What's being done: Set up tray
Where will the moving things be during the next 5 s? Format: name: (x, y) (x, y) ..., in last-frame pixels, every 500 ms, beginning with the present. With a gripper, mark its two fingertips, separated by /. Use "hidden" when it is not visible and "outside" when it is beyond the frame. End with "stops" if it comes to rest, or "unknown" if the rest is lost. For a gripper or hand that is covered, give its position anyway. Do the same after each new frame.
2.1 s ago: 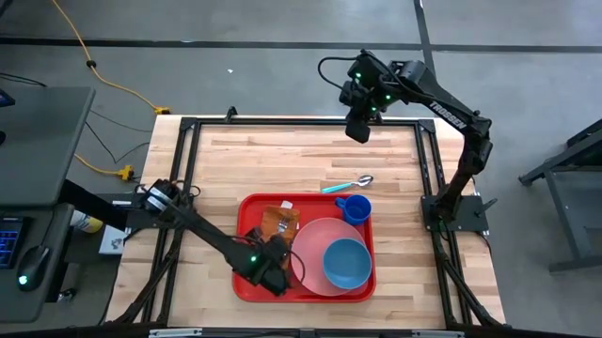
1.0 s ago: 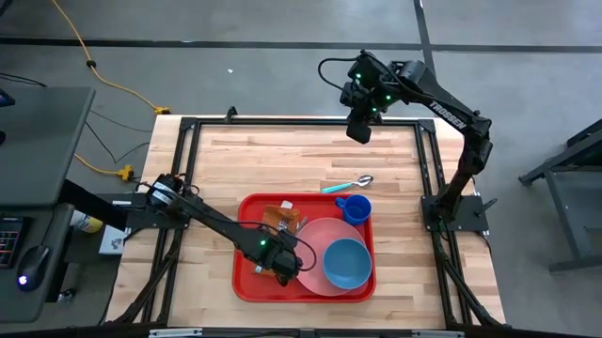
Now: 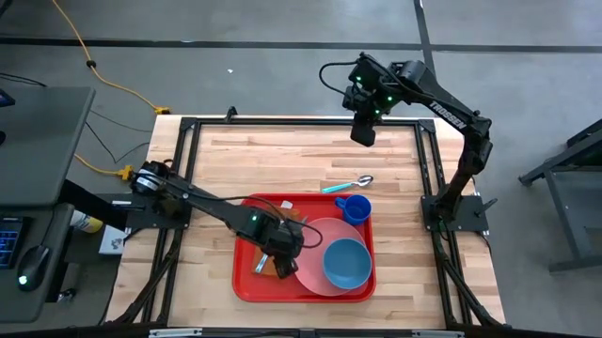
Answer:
robot's left gripper: (285, 250)/(289, 260) (279, 258)/(286, 268) (282, 258)/(289, 267) (280, 261)/(287, 270) (279, 262)/(282, 266) (280, 262)/(280, 262) (274, 255)/(274, 255) (270, 241)/(270, 241) (259, 210)/(259, 210) (235, 182)/(235, 182) (229, 182)/(229, 182)
robot's right gripper: (352, 126)/(352, 126) (352, 126)/(352, 126) (353, 127)/(353, 127) (352, 127)/(352, 127) (352, 127)/(352, 127) (352, 127)/(352, 127) (352, 127)/(352, 127) (351, 126)/(351, 126) (355, 118)/(355, 118) (359, 110)/(359, 110) (351, 143)/(351, 143)

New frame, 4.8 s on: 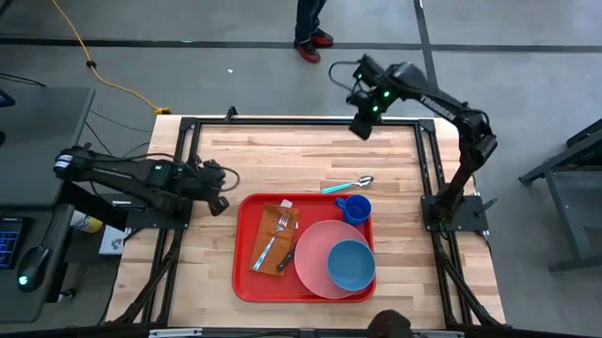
blue cup: (355, 208) (355, 208) (355, 208) (355, 208) (354, 209) (348, 209) (344, 207) stops
robot's right gripper: (353, 129)/(353, 129) (356, 160)/(356, 160) (351, 179)/(351, 179) (346, 183)/(345, 177) (356, 187)/(355, 175) (350, 188)/(349, 177) (347, 187)/(346, 176) (343, 185)/(342, 173) (363, 179)/(362, 168) (369, 181)/(369, 170) (368, 183)/(370, 173)

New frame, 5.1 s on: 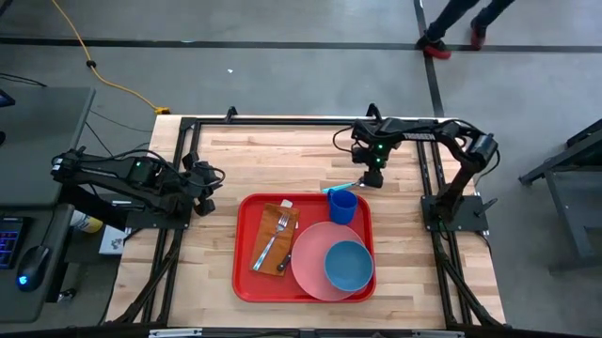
spoon with teal handle: (348, 184) (348, 184) (348, 184) (348, 184) (348, 184) (348, 184) (347, 186) (347, 182) (349, 171) (352, 160) (354, 153)
robot's left gripper: (220, 178)/(222, 185) (220, 178)/(222, 185) (220, 178)/(222, 185) (220, 178)/(222, 185) (220, 178)/(222, 185) (219, 178)/(221, 185) (219, 178)/(221, 185) (219, 178)/(221, 185) (219, 178)/(221, 185) (221, 178)/(224, 185) (247, 167)/(249, 175)
robot's right gripper: (368, 182)/(369, 173) (366, 182)/(368, 172) (365, 181)/(367, 172) (366, 185)/(369, 177) (366, 184)/(369, 179) (366, 187)/(369, 182) (367, 186)/(368, 183) (370, 185)/(370, 185) (372, 164)/(372, 164) (368, 145)/(368, 145) (380, 144)/(380, 144)

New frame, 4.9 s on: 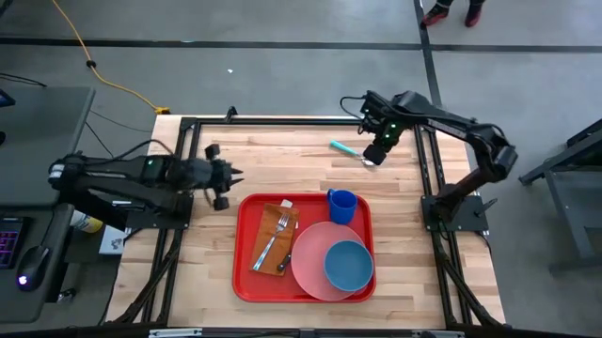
robot's left gripper: (242, 171)/(243, 178) (275, 149)/(275, 155) (304, 134)/(301, 140) (328, 140)/(324, 146) (343, 125)/(337, 139) (342, 137)/(336, 152) (345, 138)/(341, 153) (343, 135)/(345, 149) (340, 138)/(342, 152) (337, 126)/(337, 139) (303, 128)/(300, 139)
robot's right gripper: (380, 149)/(380, 149) (393, 132)/(393, 132) (399, 148)/(399, 148) (415, 149)/(415, 149) (415, 152)/(415, 152) (415, 151)/(415, 151) (413, 154)/(413, 154) (411, 154)/(411, 154) (410, 155)/(410, 155) (382, 145)/(382, 145) (367, 144)/(367, 144)

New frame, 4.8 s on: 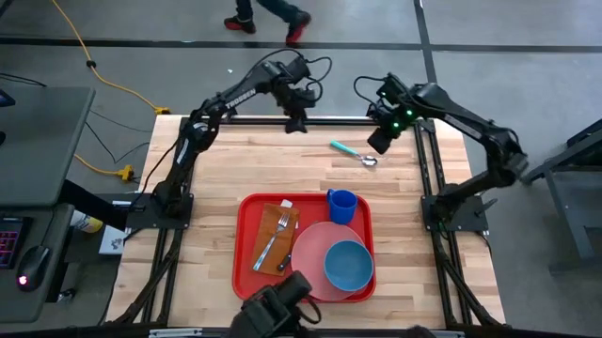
robot's left gripper: (307, 121)/(306, 133) (303, 132)/(298, 143) (299, 126)/(292, 138) (284, 114)/(275, 130) (260, 107)/(251, 128) (244, 105)/(235, 128) stops
robot's right gripper: (372, 143)/(372, 143) (356, 154)/(357, 152) (348, 152)/(353, 142) (351, 156)/(356, 145) (354, 157)/(358, 147) (355, 165)/(360, 155) (355, 162)/(360, 153) (353, 159)/(358, 151) (355, 160)/(357, 156) (353, 164)/(354, 161) (352, 165)/(352, 164)

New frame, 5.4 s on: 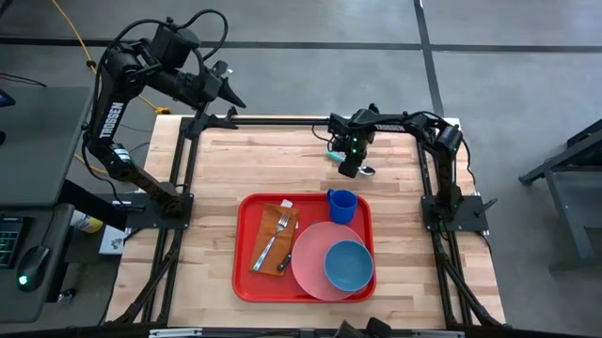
spoon with teal handle: (351, 163) (347, 148) (334, 120) (330, 125) (335, 124) (333, 121) (325, 120) (317, 118) (311, 121) (307, 124) (304, 126)
robot's left gripper: (245, 106)/(238, 128) (246, 106)/(238, 128) (247, 100)/(241, 122) (287, 100)/(282, 122) (306, 87)/(304, 107) (269, 74)/(269, 96) (252, 92)/(255, 111) (276, 105)/(276, 122) (297, 102)/(296, 118) (297, 101)/(296, 118) (300, 107)/(299, 121)
robot's right gripper: (353, 166)/(353, 166) (354, 152)/(354, 152) (338, 126)/(338, 126) (336, 133)/(336, 133) (339, 131)/(339, 131) (350, 121)/(350, 121) (350, 120)/(350, 120) (324, 121)/(324, 121) (315, 127)/(315, 127) (311, 130)/(311, 130) (308, 131)/(308, 131)

